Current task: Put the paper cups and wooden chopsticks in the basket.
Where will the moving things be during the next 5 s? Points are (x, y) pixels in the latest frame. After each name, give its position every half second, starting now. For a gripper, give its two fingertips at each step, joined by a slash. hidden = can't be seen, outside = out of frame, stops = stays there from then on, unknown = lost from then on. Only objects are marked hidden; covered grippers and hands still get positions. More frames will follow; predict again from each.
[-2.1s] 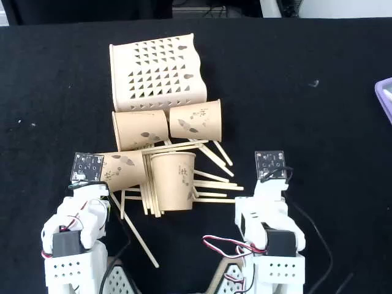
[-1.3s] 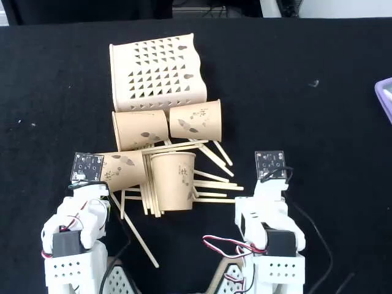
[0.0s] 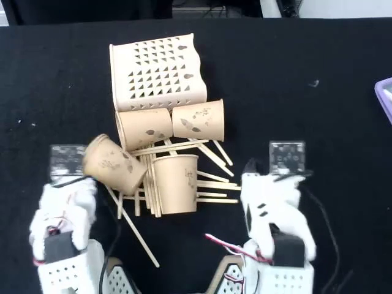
beige plastic basket: (157, 73) (157, 73) (157, 73) (152, 73) (131, 72) (109, 72) (96, 71) (96, 71) (103, 72) (136, 78) (162, 86)
brown paper cup: (199, 121) (199, 121) (199, 121) (199, 121) (199, 121) (199, 121) (199, 122) (199, 124) (200, 125) (202, 127) (205, 127)
brown paper cup: (176, 184) (171, 183) (171, 183) (171, 183) (171, 183) (171, 183) (171, 183) (171, 183) (172, 185) (175, 192) (175, 197)
brown paper cup: (143, 129) (143, 129) (143, 129) (143, 128) (143, 128) (143, 127) (143, 127) (143, 127) (143, 130) (148, 145) (154, 151)
brown paper cup: (114, 165) (94, 189) (89, 207) (92, 202) (92, 201) (91, 199) (91, 198) (91, 199) (91, 200) (89, 203) (88, 204)
left gripper: (88, 164)/(75, 168) (61, 122)/(28, 134) (93, 73)/(78, 91) (114, 71)/(113, 88) (98, 71)/(98, 86) (82, 71)/(83, 84) (74, 57)/(72, 75) (78, 32)/(71, 61) (93, 45)/(88, 65) (123, 56)/(121, 63) (157, 65)/(154, 70)
right gripper: (251, 159)/(262, 161) (257, 127)/(282, 122) (235, 101)/(258, 98) (223, 118)/(244, 115) (222, 118)/(243, 115) (222, 119)/(243, 115) (221, 119)/(241, 116) (221, 121)/(236, 117) (221, 118)/(234, 115) (224, 101)/(242, 98) (222, 63)/(244, 62)

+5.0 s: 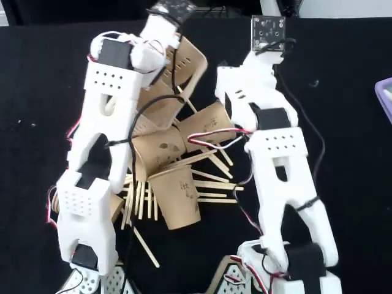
beige plastic basket: (162, 86) (171, 89) (170, 77) (169, 74) (167, 77) (164, 70) (164, 67) (163, 71) (160, 79) (157, 88) (155, 63)
brown paper cup: (205, 127) (205, 129) (204, 128) (204, 127) (203, 127) (203, 127) (203, 127) (203, 129) (204, 132) (204, 136) (203, 132)
brown paper cup: (154, 151) (155, 154) (150, 145) (146, 136) (143, 129) (142, 127) (142, 128) (142, 130) (142, 136) (143, 142) (142, 126)
left gripper: (157, 65)/(154, 70) (169, 69)/(164, 73) (167, 55)/(156, 69) (151, 42)/(140, 64) (130, 51)/(123, 73) (127, 74)/(120, 91) (125, 73)/(117, 87) (126, 76)/(118, 86) (124, 79)/(116, 87) (121, 81)/(115, 88) (118, 66)/(113, 72)
right gripper: (222, 63)/(244, 62) (198, 67)/(219, 63) (200, 65)/(216, 63) (203, 69)/(215, 68) (205, 76)/(215, 73) (204, 73)/(212, 70) (204, 73)/(212, 70) (203, 75)/(211, 73) (200, 81)/(208, 78) (197, 87)/(205, 84) (194, 63)/(203, 61)

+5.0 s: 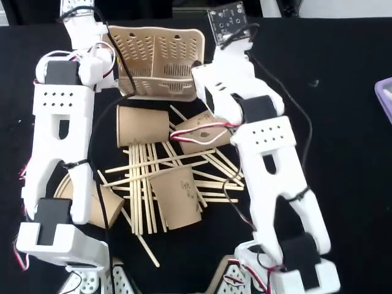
beige plastic basket: (155, 63) (149, 68) (151, 86) (156, 82) (160, 74) (157, 79) (151, 92) (151, 108) (151, 94) (148, 86) (154, 84)
brown paper cup: (203, 132) (203, 133) (203, 133) (203, 133) (204, 134) (204, 135) (203, 135) (200, 142) (197, 140) (197, 138) (198, 137)
brown paper cup: (142, 126) (141, 115) (142, 126) (144, 131) (144, 130) (142, 131) (141, 134) (145, 147) (141, 147) (141, 141) (140, 142)
left gripper: (118, 66)/(113, 72) (117, 75)/(112, 80) (121, 89)/(114, 92) (120, 83)/(114, 87) (119, 74)/(114, 80) (119, 78)/(113, 83) (117, 88)/(111, 91) (120, 96)/(113, 100) (118, 88)/(111, 93) (111, 82)/(106, 88) (115, 61)/(107, 80)
right gripper: (194, 63)/(203, 61) (189, 73)/(198, 70) (192, 89)/(201, 86) (196, 87)/(205, 83) (199, 78)/(208, 75) (196, 81)/(204, 78) (189, 91)/(197, 88) (191, 113)/(200, 109) (189, 94)/(198, 91) (186, 83)/(195, 80) (192, 67)/(207, 62)

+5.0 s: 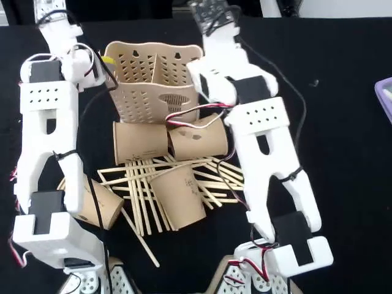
brown paper cup: (198, 137) (198, 138) (198, 137) (198, 137) (197, 137) (194, 138) (190, 138) (190, 136) (195, 134) (221, 132) (242, 130)
brown paper cup: (140, 142) (140, 142) (140, 142) (140, 142) (140, 142) (140, 142) (135, 141) (135, 141) (132, 138) (131, 135) (130, 133)
left gripper: (115, 61)/(107, 80) (109, 58)/(99, 77) (96, 69)/(85, 89) (101, 118)/(91, 138) (107, 144)/(100, 160) stops
right gripper: (192, 67)/(207, 62) (200, 54)/(222, 51) (219, 92)/(240, 86) (216, 142)/(233, 134) (212, 137)/(229, 127) (204, 142)/(217, 129) (203, 141)/(211, 132) (203, 140)/(209, 134) (209, 140)/(214, 134) (232, 140)/(238, 134) (251, 138)/(257, 133)

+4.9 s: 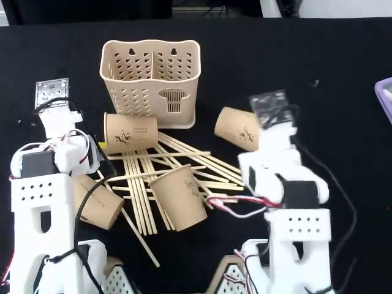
brown paper cup: (243, 130) (242, 129) (246, 120) (241, 88) (227, 44) (201, 36) (179, 50) (176, 60) (174, 70) stops
left gripper: (108, 145)/(102, 161) (108, 147)/(102, 162) (108, 148)/(102, 162) (109, 148)/(103, 163) (109, 150)/(103, 164) (109, 150)/(104, 164) (109, 150)/(104, 164) (109, 150)/(104, 164) (109, 150)/(104, 164) (92, 150)/(87, 167) (86, 150)/(82, 168)
right gripper: (251, 139)/(257, 134) (251, 135)/(257, 130) (251, 128)/(257, 123) (238, 98)/(245, 93) (218, 55)/(225, 49) (188, 43)/(194, 37) (164, 66)/(171, 58) (161, 107)/(169, 94) (159, 149)/(167, 131) (162, 183)/(169, 165) (168, 190)/(171, 173)

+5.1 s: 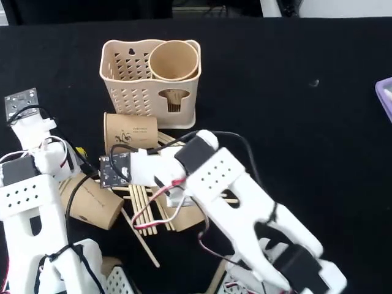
brown paper cup: (179, 198) (180, 198) (184, 212) (184, 132) (183, 52) (185, 42) (179, 46) (175, 63) stops
left gripper: (85, 150)/(81, 168) (86, 150)/(81, 168) (86, 150)/(81, 168) (86, 150)/(81, 168) (86, 150)/(81, 168) (86, 150)/(81, 168) (86, 150)/(81, 168) (86, 150)/(81, 168) (79, 142)/(75, 162) (99, 136)/(94, 151) (125, 131)/(120, 138)
right gripper: (170, 192)/(171, 175) (173, 194)/(173, 183) (179, 201)/(178, 192) (177, 128)/(178, 119) (176, 54)/(179, 46) (184, 46)/(187, 38) (173, 51)/(177, 42) (170, 53)/(180, 34) (186, 70)/(207, 51) (208, 112)/(228, 98) (231, 158)/(247, 151)

